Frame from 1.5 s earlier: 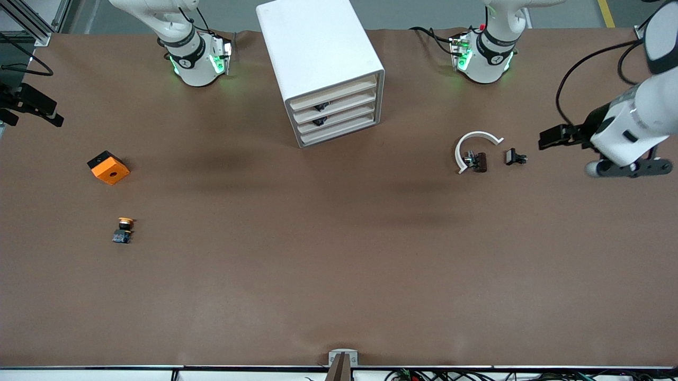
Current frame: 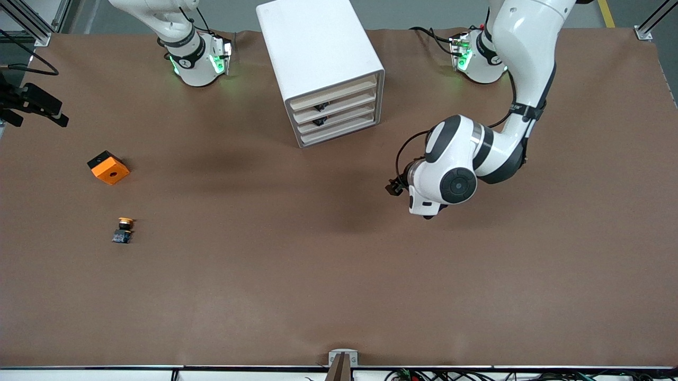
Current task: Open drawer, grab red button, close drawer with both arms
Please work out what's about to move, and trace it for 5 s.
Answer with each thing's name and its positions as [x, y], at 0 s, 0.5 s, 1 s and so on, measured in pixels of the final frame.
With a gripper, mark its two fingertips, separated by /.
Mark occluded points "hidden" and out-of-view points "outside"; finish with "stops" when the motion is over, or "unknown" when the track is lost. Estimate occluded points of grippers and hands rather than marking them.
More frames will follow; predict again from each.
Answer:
white drawer: [327, 83] [327, 83] [327, 83] [327, 83] [327, 83] [327, 83] [330, 89] [336, 104] [340, 115] [343, 122] [343, 122]
red push button: [323, 104] [323, 104] [323, 104] [323, 104] [323, 104] [323, 104] [325, 109] [332, 123] [338, 134] [341, 141] [341, 141]
robot's left gripper: [392, 181]/[414, 162] [377, 180]/[383, 152] [354, 158]/[353, 132] [347, 131]/[345, 109] [340, 115]/[340, 103] [338, 107]/[338, 104] [340, 114]/[339, 111] [346, 132]/[346, 129] [356, 148]/[355, 145] [357, 163]/[356, 148] [384, 194]/[382, 169]
robot's right gripper: [24, 123]/[66, 124] [24, 124]/[66, 124] [24, 124]/[66, 124] [24, 124]/[66, 124] [24, 123]/[67, 123] [26, 122]/[68, 122] [36, 132]/[76, 132] [62, 163]/[100, 161] [73, 162]/[109, 168] [171, 142]/[202, 161] [262, 124]/[288, 147]

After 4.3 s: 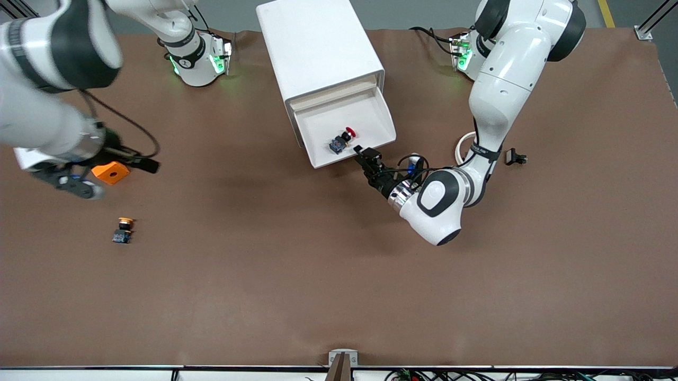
white drawer: [343, 122] [343, 122] [343, 122] [343, 122] [343, 122] [343, 122] [343, 122] [343, 122] [343, 122] [343, 120] [336, 106]
red push button: [341, 141] [341, 141] [341, 141] [341, 141] [341, 141] [341, 141] [341, 140] [320, 146] [238, 176] [177, 205] [154, 222]
robot's left gripper: [356, 155]/[355, 147] [368, 179]/[366, 157] [404, 206]/[406, 176] [443, 224]/[452, 191] [453, 223]/[472, 194] [458, 223]/[484, 199] [444, 210]/[471, 191] [420, 202]/[447, 187] [379, 188]/[406, 178] [355, 171]/[381, 162] [340, 150]/[367, 141]
robot's right gripper: [121, 153]/[155, 167] [230, 130]/[257, 152] [297, 126]/[320, 149] [323, 130]/[344, 150] [325, 135]/[347, 154] [328, 139]/[348, 155] [335, 144]/[345, 152] [324, 142]/[336, 150] [233, 176]/[247, 182] [163, 217]/[176, 220] [147, 229]/[160, 232]

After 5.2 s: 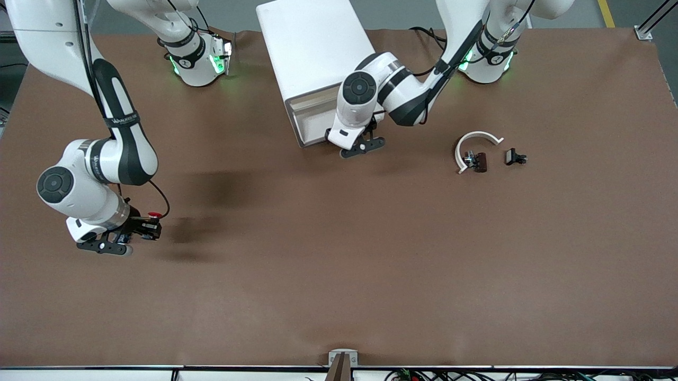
white drawer: [333, 97] [328, 85] stops
robot's left gripper: [335, 141]/[361, 133] [330, 125]/[355, 117] [327, 122]/[352, 112] [327, 132]/[351, 119] [364, 183]/[386, 166] [422, 211]/[446, 191] [494, 218]/[520, 196] [543, 201]/[578, 185] [565, 155]/[608, 143] [566, 107]/[615, 101] [564, 92]/[611, 86]
robot's right gripper: [144, 233]/[157, 235] [145, 236]/[157, 238] [139, 236]/[151, 238] [141, 236]/[153, 237] [143, 236]/[154, 238] [140, 237]/[156, 240] [132, 237]/[159, 241] [108, 232]/[137, 234] [65, 212]/[99, 213] [37, 201]/[76, 202] [14, 203]/[58, 204]

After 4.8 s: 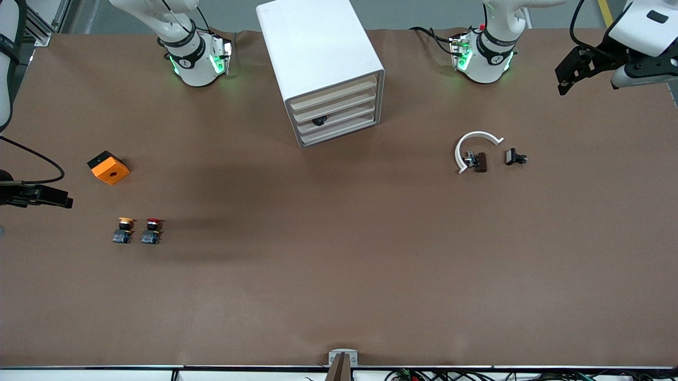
robot's left gripper: [561, 92]/[610, 87] [564, 93]/[610, 88] [569, 101]/[614, 95] [575, 114]/[619, 108] [576, 116]/[621, 110] stops
robot's right gripper: [28, 203]/[70, 204] [10, 187]/[54, 188] outside/[27, 147] [0, 139]/[45, 137] [1, 129]/[46, 126] [13, 119]/[57, 116] [12, 114]/[56, 111] [8, 112]/[52, 110] [5, 109]/[49, 109] outside/[43, 101] outside/[42, 101]

